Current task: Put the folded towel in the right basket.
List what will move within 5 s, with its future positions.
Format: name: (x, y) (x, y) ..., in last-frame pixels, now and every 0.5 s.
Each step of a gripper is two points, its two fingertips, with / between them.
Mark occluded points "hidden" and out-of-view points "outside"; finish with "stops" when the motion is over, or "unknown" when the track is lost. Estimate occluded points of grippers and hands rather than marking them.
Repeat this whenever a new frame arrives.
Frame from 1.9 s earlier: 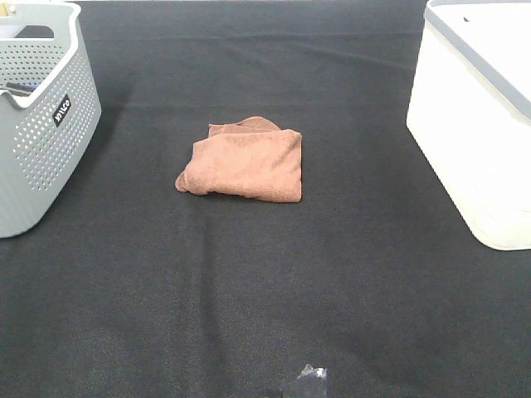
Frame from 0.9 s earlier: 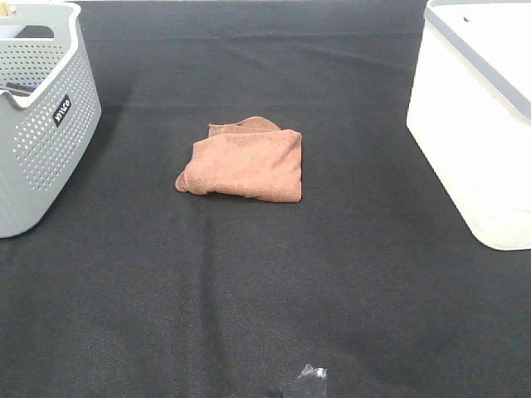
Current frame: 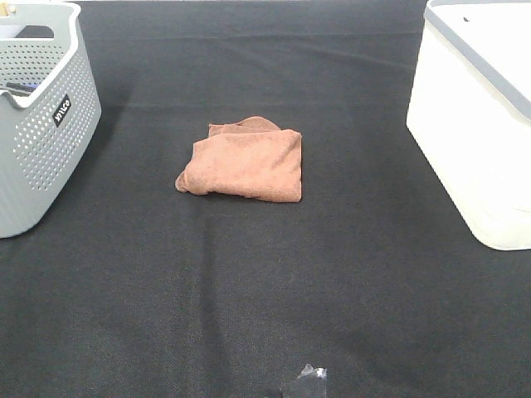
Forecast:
black robot gripper: outside outside outside outside outside outside (439, 41)/(441, 49) (383, 61)/(407, 81) (303, 100)/(353, 131) (289, 123)/(335, 150) (284, 131)/(328, 157)

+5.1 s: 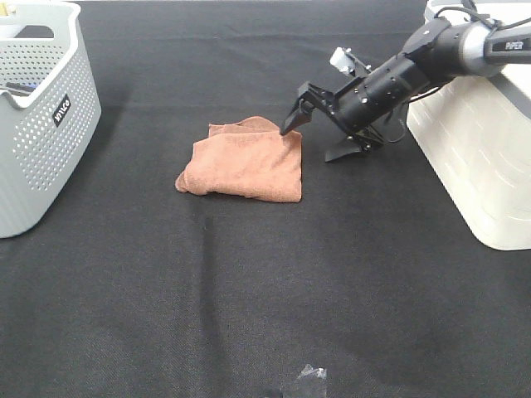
folded orange towel: (244, 162) (232, 165) (231, 141) (264, 74) (320, 37) (411, 45) (502, 54) hidden hidden hidden hidden
black robot gripper: (282, 133)/(326, 159) (225, 145)/(258, 163) (198, 160)/(217, 170) outside outside outside outside outside outside outside outside

